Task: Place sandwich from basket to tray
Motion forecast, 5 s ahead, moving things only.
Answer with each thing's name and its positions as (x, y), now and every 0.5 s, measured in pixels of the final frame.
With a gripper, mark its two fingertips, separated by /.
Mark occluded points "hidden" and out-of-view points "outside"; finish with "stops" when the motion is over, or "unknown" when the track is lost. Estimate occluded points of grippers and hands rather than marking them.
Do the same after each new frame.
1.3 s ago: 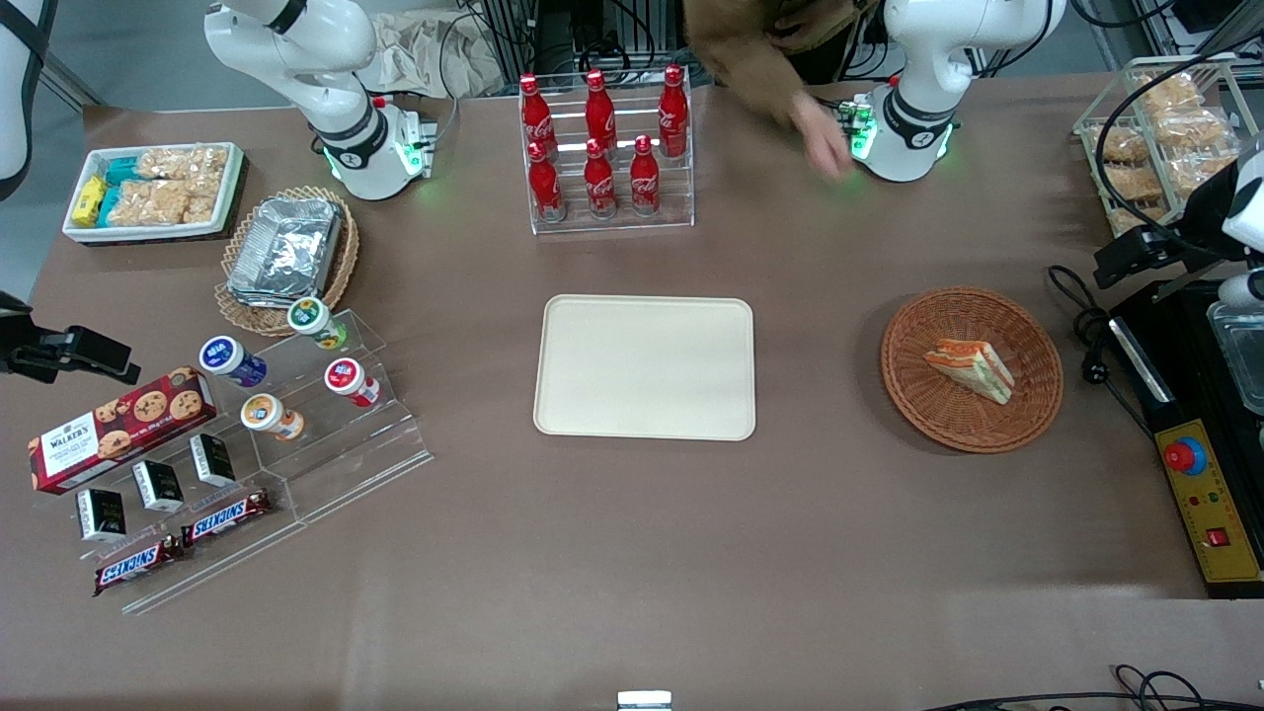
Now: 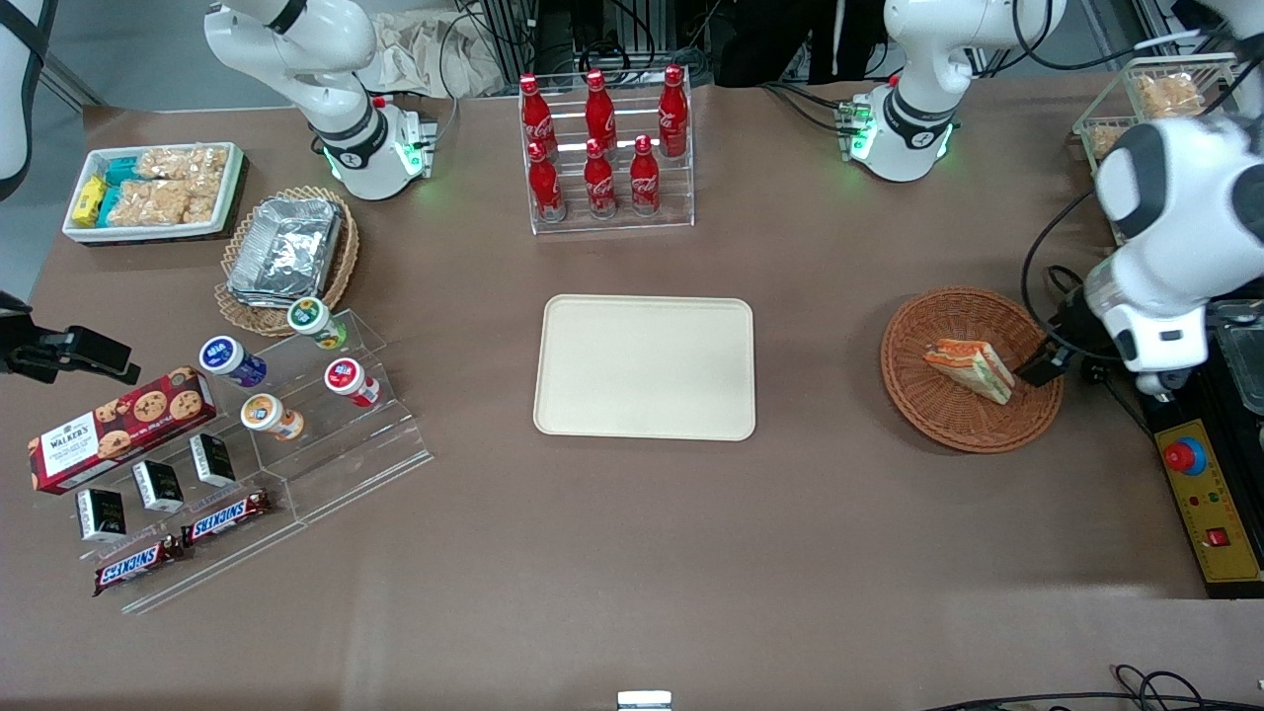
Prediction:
wrapped triangular sandwich: (972, 367) (972, 367) (972, 367) (972, 371) (979, 364) (1018, 327) (956, 303) (844, 315) (739, 374) (721, 399) (721, 401)
gripper: (1024, 375)/(1055, 328) (994, 399)/(1011, 352) (971, 394)/(986, 353) (974, 384)/(980, 369) (989, 376)/(989, 376) (1034, 343)/(1035, 342) (1003, 283)/(1004, 282) (809, 284)/(810, 284) (704, 340)/(705, 340) (698, 371)/(699, 371) (687, 369)/(709, 370)

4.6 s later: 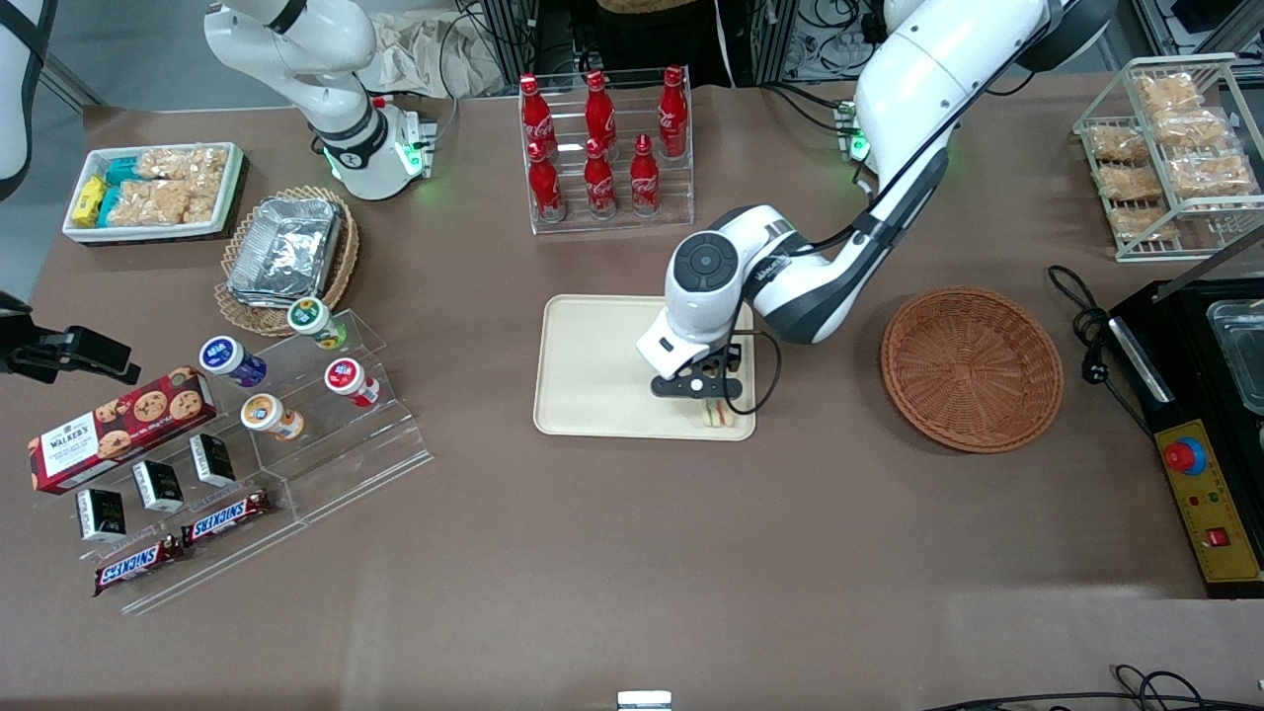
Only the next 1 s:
gripper: (697, 371)/(698, 371) (684, 369)/(712, 371) (677, 368)/(735, 366)

